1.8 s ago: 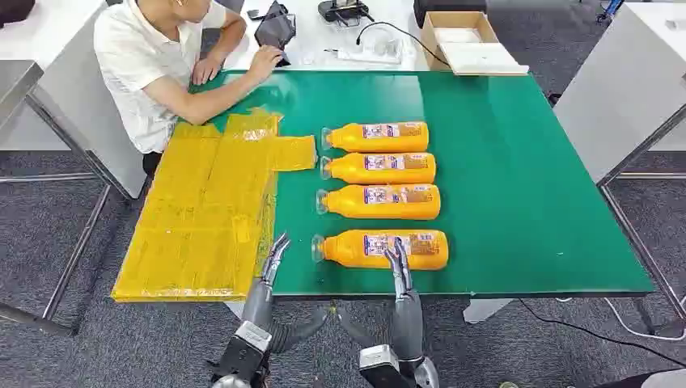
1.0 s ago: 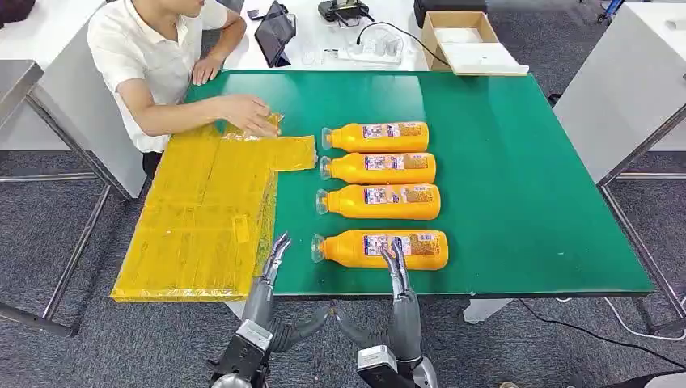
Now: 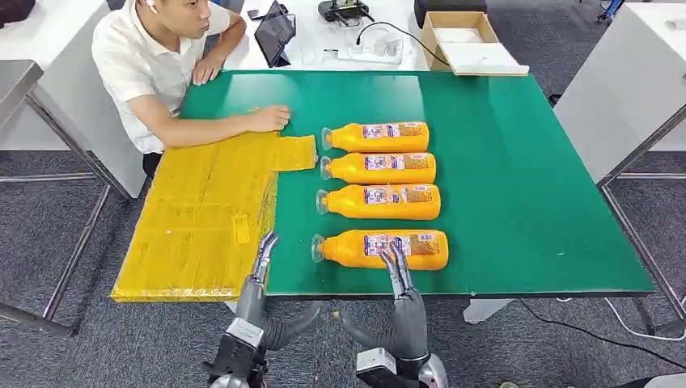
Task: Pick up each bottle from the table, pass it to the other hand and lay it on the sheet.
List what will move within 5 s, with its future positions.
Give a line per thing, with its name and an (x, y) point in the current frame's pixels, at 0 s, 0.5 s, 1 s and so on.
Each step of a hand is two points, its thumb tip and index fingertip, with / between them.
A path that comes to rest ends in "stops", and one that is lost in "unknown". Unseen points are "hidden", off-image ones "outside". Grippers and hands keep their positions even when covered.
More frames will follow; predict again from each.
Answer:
orange detergent bottle: (382, 249) (382, 249) (382, 249) (382, 249) (382, 249) (382, 245) (382, 240) (381, 237) (380, 235) (375, 236) (350, 220)
left robot hand: (320, 308)/(275, 234) (319, 305)/(275, 232) (319, 304)/(275, 231) (320, 301)/(276, 229) (323, 303)/(279, 228) (325, 304)/(281, 227) (325, 302)/(284, 225) (326, 301)/(285, 224) (327, 301)/(285, 225) (322, 298)/(279, 224) (293, 280)/(268, 229)
right robot hand: (334, 313)/(381, 252) (394, 312)/(401, 254) (402, 301)/(403, 243) (403, 290)/(401, 233) (408, 280)/(408, 223) (412, 271)/(414, 213) (414, 265)/(414, 208) (413, 262)/(412, 210) (412, 260)/(411, 215) (406, 262)/(408, 218) (374, 252)/(393, 206)

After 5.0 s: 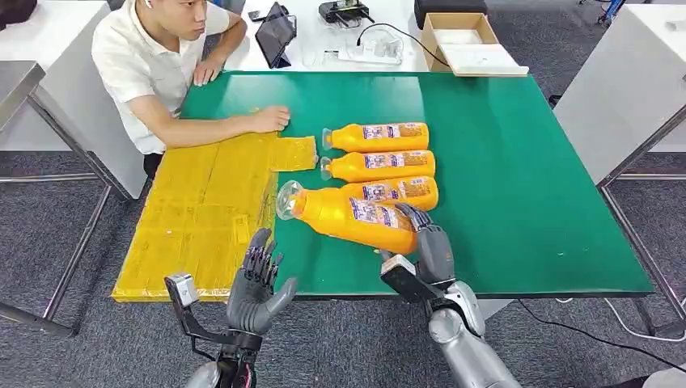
orange detergent bottle: (353, 219) (305, 241) (257, 263) (242, 264) (236, 257) (221, 242) (216, 232) (217, 227) stops
orange detergent bottle: (378, 196) (378, 196) (378, 196) (378, 196) (378, 196) (378, 196) (378, 196) (378, 196) (378, 196) (383, 218) (387, 239)
left robot hand: (294, 280)/(268, 229) (291, 277)/(265, 225) (288, 275)/(262, 220) (277, 273)/(254, 227) (271, 265)/(237, 232) (254, 251)/(204, 232) (238, 250)/(209, 216) (238, 248)/(224, 203) (258, 247)/(248, 196) (262, 233)/(234, 175) (240, 215)/(186, 157)
right robot hand: (376, 251)/(396, 205) (339, 274)/(351, 223) (301, 297)/(306, 241) (279, 330)/(289, 249) (294, 366)/(294, 267) (336, 368)/(334, 262) (349, 351)/(350, 247) (346, 340)/(345, 243) (347, 334)/(346, 244) (347, 333)/(350, 245) (351, 326)/(363, 244)
human hand on the left: (283, 110)/(290, 116) (283, 110)/(290, 116) (283, 110)/(290, 116) (283, 110)/(289, 116) (283, 110)/(289, 116) (283, 110)/(289, 116) (283, 110)/(289, 116) (282, 108)/(289, 114) (305, 142)/(312, 152) (328, 192)/(332, 206) (317, 212)/(316, 231)
second person's hand: outside outside outside outside outside (684, 232)/(671, 242) (658, 211)/(631, 221) (666, 187)/(638, 195) outside outside outside

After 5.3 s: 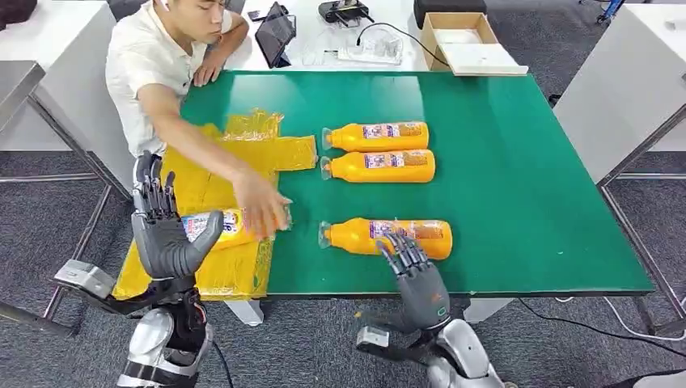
orange detergent bottle: (221, 228) (233, 134) (236, 125) (240, 117) stops
orange detergent bottle: (387, 238) (387, 239) (384, 237) (382, 236) (374, 234) (366, 233) (343, 242) (310, 257) (282, 263) (260, 258) (221, 249)
left robot hand: (219, 213)/(156, 155) (243, 225)/(171, 155) (258, 225)/(192, 152) (272, 225)/(212, 149) (281, 235)/(227, 167) (290, 246)/(241, 186) (304, 262)/(263, 201) (322, 283)/(290, 215) (319, 280)/(292, 218) (292, 274)/(268, 232) (252, 264)/(205, 234)
right robot hand: (357, 314)/(377, 242) (391, 281)/(397, 223) (397, 269)/(405, 214) (403, 257)/(414, 206) (390, 263)/(405, 214) (377, 268)/(396, 222) (356, 280)/(371, 231) (330, 298)/(334, 241) (309, 313)/(316, 247) (309, 330)/(331, 247) (376, 313)/(405, 233)
human hand on the left: (290, 201)/(286, 225) (272, 123)/(283, 138) (275, 138)/(284, 149) (279, 153)/(285, 160) stops

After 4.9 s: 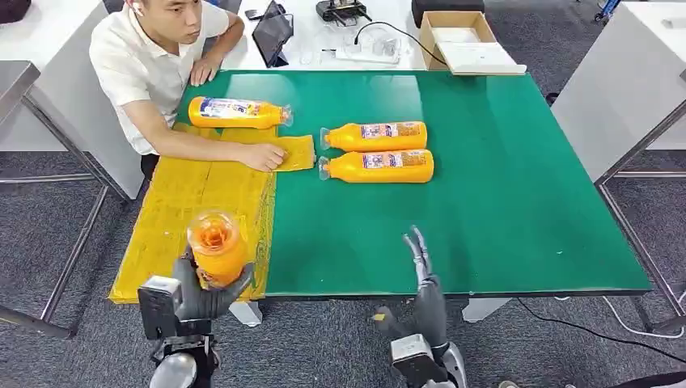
orange detergent bottle: (219, 252) (232, 238) (243, 226) (249, 225) (253, 224) (253, 224) (253, 224) (249, 199) (244, 167) (239, 135) (239, 135)
orange detergent bottle: (378, 166) (378, 166) (378, 166) (378, 166) (379, 172) (383, 202) (387, 232) (386, 235) (383, 232) stops
left robot hand: (252, 266)/(199, 238) (255, 255)/(226, 218) (258, 247)/(249, 200) (264, 248)/(258, 195) (266, 246)/(257, 186) (255, 227)/(218, 159) (243, 207)/(179, 133) (254, 205)/(190, 127) (270, 206)/(212, 125) (286, 208)/(235, 124) (292, 209)/(242, 126)
right robot hand: (375, 316)/(405, 236) (381, 299)/(404, 221) (385, 285)/(402, 211) (383, 286)/(397, 215) (383, 286)/(396, 218) (389, 282)/(409, 217) (394, 277)/(423, 216) (399, 271)/(421, 212) (403, 263)/(415, 208) (407, 256)/(409, 204) (407, 254)/(405, 205)
human hand on the left: (280, 150)/(286, 156) (279, 150)/(286, 156) (279, 150)/(285, 156) (281, 149)/(286, 155) (287, 155)/(292, 161) (311, 183)/(316, 195) (336, 211)/(339, 228) (317, 198)/(321, 213) (288, 176)/(293, 186) (258, 153)/(265, 160) (263, 165)/(268, 171)

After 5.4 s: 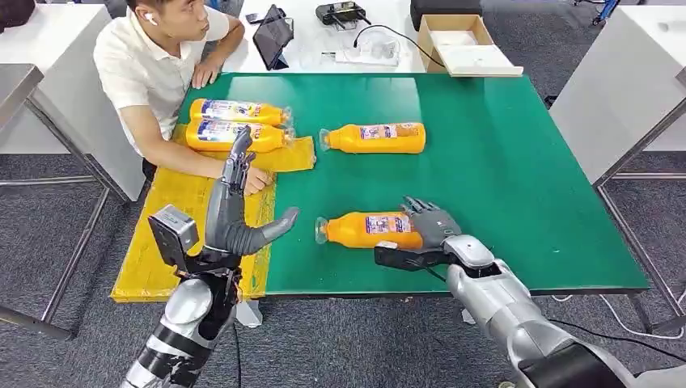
orange detergent bottle: (381, 229) (385, 229) (372, 225) (361, 220) (318, 245) (298, 250) (282, 254) (270, 252) (255, 240) (239, 229) (229, 225)
left robot hand: (296, 209)/(249, 126) (305, 207)/(260, 126) (310, 224)/(268, 154) (316, 255)/(279, 187) (330, 280)/(300, 206) (329, 275)/(301, 202) (322, 274)/(299, 212) (303, 271)/(287, 224) (280, 260)/(264, 213) (256, 249)/(242, 203) (243, 246)/(231, 200)
right robot hand: (407, 252)/(402, 206) (410, 251)/(413, 210) (390, 259)/(402, 215) (368, 262)/(389, 212) (333, 283)/(344, 223) (322, 293)/(323, 228) (306, 310)/(308, 234) (307, 324)/(317, 236) (342, 315)/(348, 234) (378, 307)/(380, 231) (391, 301)/(392, 229)
human hand on the left: (266, 174)/(271, 180) (267, 174)/(273, 181) (265, 173)/(271, 181) (264, 171)/(270, 180) (266, 171)/(272, 179) (266, 171)/(272, 179) (266, 171)/(272, 179) (277, 165)/(283, 173) (307, 147)/(308, 158) (336, 130)/(334, 142) (348, 123)/(342, 139)
second person's hand: outside outside outside outside outside outside outside outside outside (654, 164)/(610, 174) (672, 167)/(648, 175)

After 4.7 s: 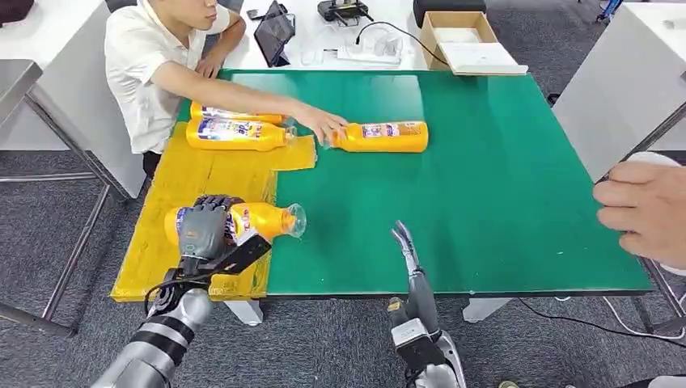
orange detergent bottle: (233, 224) (227, 225) (230, 224) (232, 223) (232, 223) (231, 218) (228, 192) (229, 165) stops
orange detergent bottle: (376, 137) (376, 137) (376, 137) (376, 144) (377, 198) (377, 242) (377, 242) (377, 242) (375, 238) stops
left robot hand: (247, 244)/(233, 198) (240, 247)/(230, 200) (249, 245)/(239, 191) (279, 251)/(271, 191) (265, 226)/(222, 159) (257, 208)/(187, 134) (269, 215)/(206, 133) (282, 217)/(223, 132) (298, 223)/(252, 135) (303, 222)/(260, 134) (308, 223)/(267, 135)
right robot hand: (392, 303)/(392, 230) (390, 300)/(391, 228) (389, 297)/(390, 228) (389, 296)/(392, 232) (383, 298)/(403, 233) (382, 295)/(411, 230) (402, 267)/(409, 208) (408, 274)/(400, 212) (405, 263)/(399, 209) (403, 260)/(393, 206) (403, 259)/(393, 206)
human hand on the left: (347, 123)/(344, 136) (348, 123)/(341, 140) (348, 123)/(342, 140) (348, 132)/(338, 152) (338, 181)/(341, 195) (318, 212)/(331, 225) (264, 175)/(270, 200) (262, 152)/(270, 169) (205, 18)/(212, 17) (209, 66)/(215, 72) (209, 68)/(215, 73)
second person's hand: (654, 164)/(610, 174) (684, 168)/(673, 176) outside outside outside outside outside outside outside outside outside

